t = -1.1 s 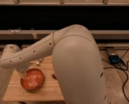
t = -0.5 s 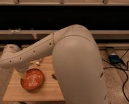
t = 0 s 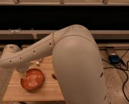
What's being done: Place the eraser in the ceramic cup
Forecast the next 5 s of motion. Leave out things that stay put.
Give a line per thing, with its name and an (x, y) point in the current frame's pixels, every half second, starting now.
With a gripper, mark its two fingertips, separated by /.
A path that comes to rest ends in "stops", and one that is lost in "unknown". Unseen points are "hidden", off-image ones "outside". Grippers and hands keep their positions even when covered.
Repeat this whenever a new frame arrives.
black eraser with orange label: hidden hidden hidden hidden (77, 83) (77, 83) (77, 83) (77, 83) (77, 83) (77, 84) (74, 81)
robot's right gripper: (24, 79)/(33, 64) (24, 79)/(33, 64) (24, 79)/(33, 64) (34, 80)/(42, 66) (47, 84)/(55, 71) (58, 87)/(67, 75) (66, 88)/(73, 76) (68, 88)/(75, 76) (69, 88)/(75, 77) (71, 84)/(73, 81) (73, 83)/(73, 82)

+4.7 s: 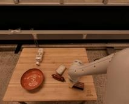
black eraser with orange label: (77, 84) (71, 80) (66, 75) (64, 70) (66, 66) (73, 64) (74, 63) (74, 64) (74, 64) (75, 65) (76, 68)
robot's right gripper: (72, 83)/(73, 82) (71, 82)/(71, 81) (59, 74)/(59, 73) (54, 66)/(54, 65) (63, 65)/(63, 65) (67, 62)/(67, 61) (68, 61)/(69, 60) (68, 62)/(70, 59) (66, 65)/(72, 57) (66, 65)/(73, 57) (66, 63)/(73, 55)

